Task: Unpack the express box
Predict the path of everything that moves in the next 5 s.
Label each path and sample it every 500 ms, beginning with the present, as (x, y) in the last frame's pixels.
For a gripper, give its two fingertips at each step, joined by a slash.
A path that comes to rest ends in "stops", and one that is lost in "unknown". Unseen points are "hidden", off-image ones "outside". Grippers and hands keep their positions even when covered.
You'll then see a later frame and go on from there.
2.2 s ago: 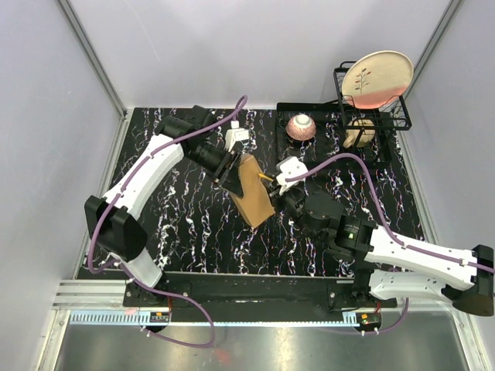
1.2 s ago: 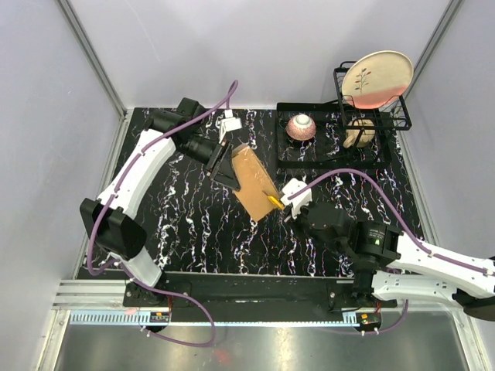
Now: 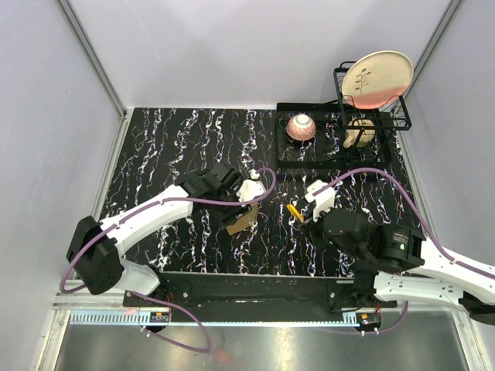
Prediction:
yellow utility knife: (299, 216) (296, 216) (294, 215) (270, 214) (257, 216) (255, 220) (257, 212) (261, 201) (266, 179) (268, 165) (265, 171)
left gripper: (230, 223)/(251, 207) (229, 225)/(248, 209) (229, 226)/(247, 208) (226, 215)/(216, 214) (229, 212)/(214, 215) (236, 217)/(234, 211) (238, 211)/(239, 205) (239, 202)/(240, 197) (240, 187)/(240, 183) (240, 177)/(240, 173) (237, 183)/(237, 179)
right gripper: (301, 222)/(305, 217) (298, 221)/(302, 217) (295, 221)/(300, 216) (273, 221)/(278, 215) (260, 224)/(265, 216) (257, 227)/(262, 218) (258, 223)/(267, 207) (260, 218)/(275, 191) (277, 206)/(295, 173) (250, 202)/(278, 171) (238, 190)/(255, 164)

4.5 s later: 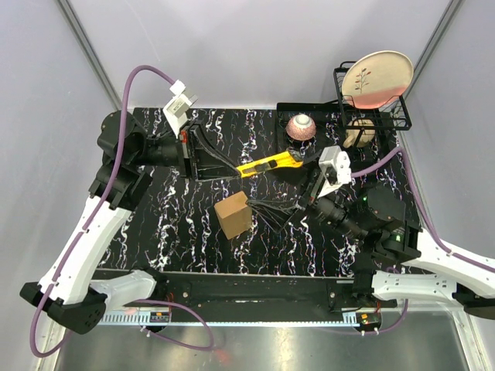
yellow utility knife: (268, 165) (265, 172) (265, 172) (268, 172) (275, 173) (269, 177) (258, 174) (254, 171) (256, 176) (256, 180) (254, 180)
left gripper: (241, 176)/(241, 172) (237, 183)/(237, 179) (235, 186)/(238, 176) (236, 192)/(239, 175) (239, 205)/(238, 183) (238, 209)/(245, 182) (241, 205)/(242, 184) (245, 200)/(241, 188) (245, 200)/(240, 190) (243, 203)/(237, 191) (243, 205)/(236, 191)
right gripper: (246, 202)/(275, 171) (237, 188)/(254, 164) (236, 179)/(246, 160) (239, 174)/(247, 159) (247, 173)/(258, 160) (244, 170)/(254, 160) (233, 165)/(242, 157) (229, 167)/(238, 158) (242, 184)/(256, 164) (245, 195)/(259, 170) (233, 192)/(241, 174)

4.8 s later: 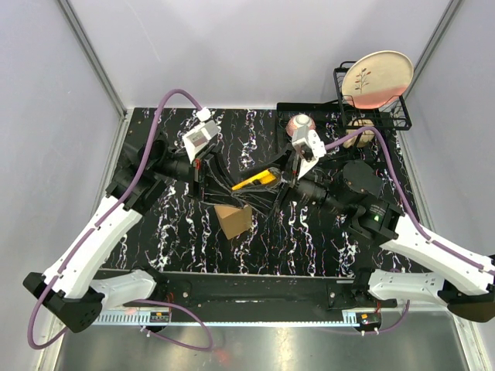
brown cardboard box: (234, 215) (234, 215) (234, 215) (234, 215) (234, 215) (234, 215) (234, 215) (234, 215) (235, 215) (243, 196) (252, 172)
yellow utility knife: (254, 180) (254, 179) (253, 178) (270, 177) (293, 177) (303, 175) (302, 175) (302, 176) (303, 176) (288, 164) (270, 151)
left gripper: (243, 205)/(236, 191) (244, 205)/(237, 191) (244, 205)/(238, 192) (242, 205)/(236, 185) (237, 209)/(230, 181) (229, 217)/(224, 193) (228, 222)/(231, 202) (229, 226)/(238, 208) (229, 225)/(242, 208) (233, 204)/(240, 189) (238, 179)/(235, 165)
right gripper: (234, 193)/(241, 174) (233, 189)/(239, 175) (233, 184)/(237, 175) (252, 180)/(257, 173) (277, 177)/(283, 169) (286, 174)/(293, 167) (286, 174)/(293, 167) (286, 174)/(293, 168) (286, 173)/(294, 168) (272, 164)/(278, 157) (253, 152)/(258, 144)

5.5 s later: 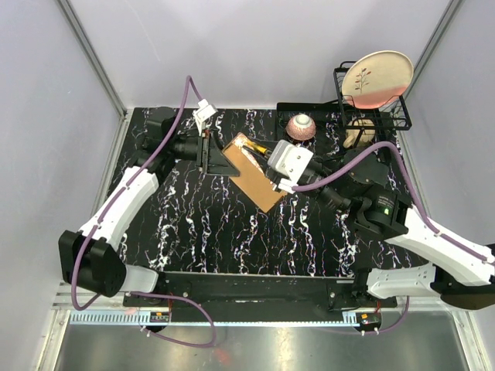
brown cardboard box: (254, 172) (264, 188) (263, 191) stops
yellow utility knife: (265, 151) (262, 161) (263, 156) (266, 158) (267, 158) (268, 158) (268, 158) (268, 159) (266, 159) (268, 160) (270, 161)
left gripper: (240, 174)/(236, 161) (246, 185)/(243, 170) (243, 188)/(241, 172) stops

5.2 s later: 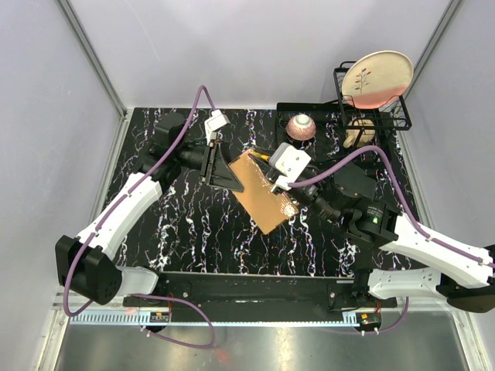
brown cardboard box: (262, 192) (259, 194) (250, 192) (236, 183) (224, 171) (226, 174) stops
yellow utility knife: (271, 162) (276, 165) (274, 168) (266, 174) (264, 180) (267, 172) (260, 165) (255, 162) (255, 163) (259, 167) (256, 172)
left gripper: (244, 190)/(241, 174) (245, 188)/(241, 172) (245, 181)/(241, 168) (239, 167)/(235, 157) (229, 155)/(225, 146) stops
right gripper: (250, 155)/(256, 148) (255, 160)/(261, 153) (255, 162)/(261, 156) (251, 168)/(257, 163) (254, 179)/(260, 174) (260, 176)/(267, 170) (252, 170)/(261, 165) (248, 168)/(258, 162) (247, 168)/(258, 162) (248, 166)/(259, 164) (245, 170)/(254, 167)

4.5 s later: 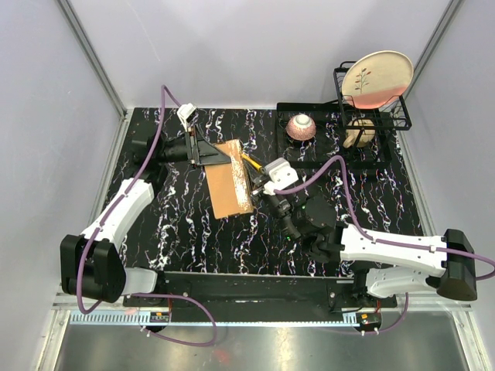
brown cardboard box: (228, 179) (226, 176) (222, 172) (219, 169) (217, 165) (214, 162) (214, 161) (215, 161) (224, 171) (232, 182) (236, 184)
yellow utility knife: (259, 168) (255, 172) (252, 177) (252, 183) (255, 189) (257, 193) (257, 195) (254, 196) (249, 195) (254, 193) (266, 193)
left gripper: (230, 161)/(226, 152) (230, 158)/(225, 149) (226, 154)/(222, 145) (223, 150)/(219, 142) (220, 146)/(216, 138) (217, 143)/(213, 135) (216, 142)/(212, 134) (218, 141)/(214, 134) (228, 154)/(224, 145) (236, 167)/(231, 157) (235, 172)/(231, 160)
right gripper: (248, 166)/(259, 165) (244, 171)/(254, 168) (243, 176)/(252, 172) (243, 182)/(251, 178) (244, 187)/(253, 184) (246, 192)/(255, 188) (247, 194)/(256, 190) (245, 193)/(253, 189) (237, 188)/(247, 184) (239, 183)/(251, 180) (250, 181)/(261, 178)

